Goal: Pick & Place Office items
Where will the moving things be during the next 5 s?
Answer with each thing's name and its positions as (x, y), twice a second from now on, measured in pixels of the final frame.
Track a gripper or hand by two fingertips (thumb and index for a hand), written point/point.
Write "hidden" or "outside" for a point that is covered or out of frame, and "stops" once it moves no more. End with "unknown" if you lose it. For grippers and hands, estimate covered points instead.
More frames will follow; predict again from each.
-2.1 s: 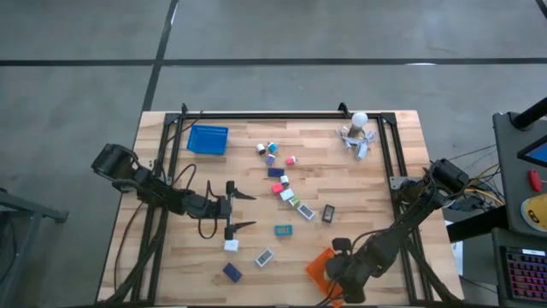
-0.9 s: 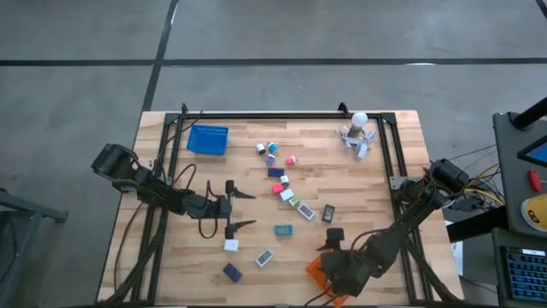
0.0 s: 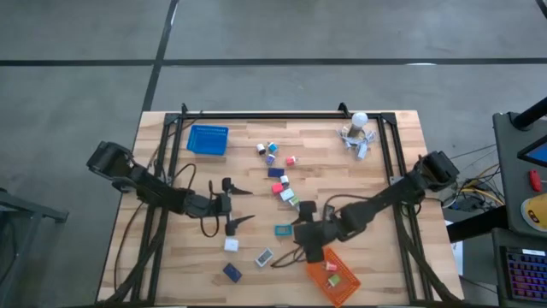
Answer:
teal rectangular ink pad: (283, 230) (283, 230) (283, 230) (282, 231) (280, 233) (271, 233) (264, 222) (268, 202) (271, 187) (266, 189) (262, 191)
robot's left gripper: (252, 193)/(255, 215) (240, 185)/(244, 206) (240, 185)/(244, 206) (240, 185)/(243, 206) (240, 185)/(243, 206) (240, 185)/(243, 206) (242, 188)/(243, 210) (249, 187)/(250, 207) (252, 185)/(255, 204) (256, 183)/(259, 201) (255, 181)/(259, 198)
robot's right gripper: (294, 241)/(292, 226) (293, 235)/(290, 220) (290, 236)/(288, 222) (286, 235)/(284, 224) (287, 239)/(285, 231) (275, 238)/(273, 230) (267, 208)/(268, 201) (272, 189)/(275, 183) (273, 189)/(274, 185) (267, 192)/(268, 187) (265, 192)/(266, 188)

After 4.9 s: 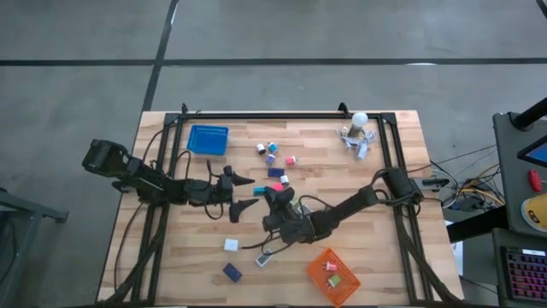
teal rectangular ink pad: (262, 191) (262, 190) (262, 190) (262, 190) (262, 192) (260, 188) (254, 179) (245, 166) (235, 148) (223, 135) (215, 132)
robot's left gripper: (256, 181)/(259, 199) (256, 184)/(258, 193) (260, 190)/(260, 193) (260, 191)/(260, 194) (260, 193)/(261, 196) (259, 189)/(259, 192) (248, 177)/(249, 180) (242, 169)/(243, 172) (230, 146)/(232, 148) (219, 134)/(221, 135) (213, 132)/(215, 133)
robot's right gripper: (265, 192)/(266, 188) (265, 192)/(266, 188) (265, 192)/(266, 188) (265, 193)/(266, 188) (262, 199)/(264, 188) (266, 200)/(268, 190) (271, 202)/(274, 191) (278, 212)/(282, 193) (315, 203)/(318, 185) stops

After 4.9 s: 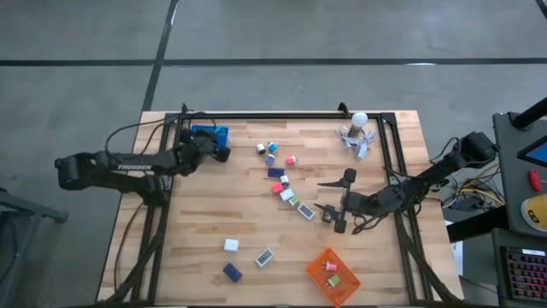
robot's left gripper: (214, 132)/(217, 133) (209, 136)/(211, 137) (207, 136)/(210, 138) (208, 136)/(210, 137) (212, 137)/(214, 140) (215, 137)/(217, 139) (215, 137)/(216, 140) (215, 134)/(219, 140) (216, 128)/(220, 134) (237, 135)/(236, 143) (252, 143)/(248, 150)

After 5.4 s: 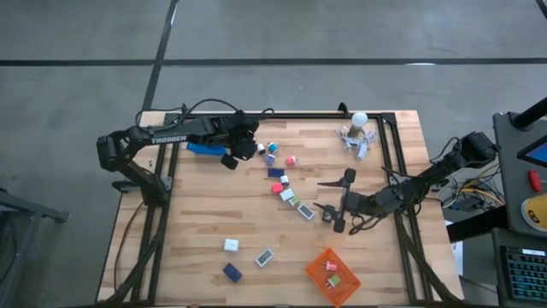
human hand: outside outside outside outside (253, 298)/(235, 291) (248, 296)/(230, 290) (247, 297)/(230, 291) (246, 298)/(229, 292) (244, 300)/(230, 294) (241, 304)/(226, 299) outside
robot's left gripper: (254, 143)/(250, 150) (258, 147)/(253, 157) (259, 150)/(251, 163) (264, 147)/(254, 157) (268, 138)/(259, 148) (263, 141)/(254, 151) (264, 142)/(255, 152) (262, 146)/(254, 155) (262, 146)/(256, 153) (261, 148)/(258, 153) (258, 149)/(255, 155)

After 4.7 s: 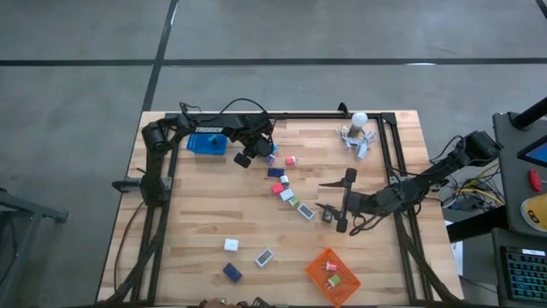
small black and white stamp: hidden hidden hidden (263, 147) (259, 155) (260, 168) (268, 176) (272, 181) stops
robot's left gripper: (261, 149)/(258, 154) (256, 147)/(254, 153) (265, 143)/(264, 150) (263, 141)/(263, 149) (260, 154)/(260, 162) (262, 165)/(262, 173) (271, 175)/(271, 183) (275, 181)/(274, 189) stops
robot's right gripper: (315, 203)/(318, 186) (315, 203)/(318, 186) (315, 203)/(318, 187) (315, 202)/(318, 186) (308, 202)/(310, 185) (285, 201)/(288, 180) (276, 199)/(278, 179) (276, 194)/(278, 175) stops

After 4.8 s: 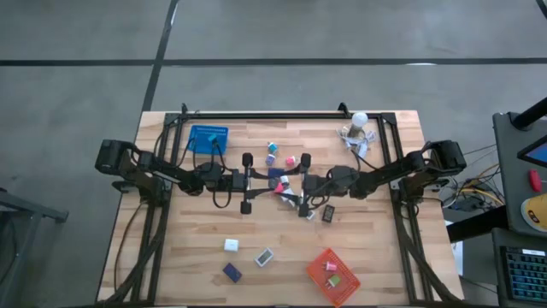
robot's left gripper: (275, 180)/(275, 188) (276, 180)/(276, 188) (276, 180)/(276, 188) (276, 180)/(276, 188) (276, 181)/(276, 189) (276, 181)/(276, 189) (276, 182)/(276, 190) (276, 181)/(274, 200) (269, 187)/(267, 205) stops
robot's right gripper: (275, 192)/(276, 175) (272, 192)/(273, 175) (272, 190)/(273, 176) (271, 190)/(272, 175) (265, 190)/(266, 179) (266, 189)/(266, 181) (266, 190)/(266, 182) (266, 191)/(266, 183) (268, 199)/(268, 191) (277, 219)/(276, 212) (292, 242)/(291, 234)

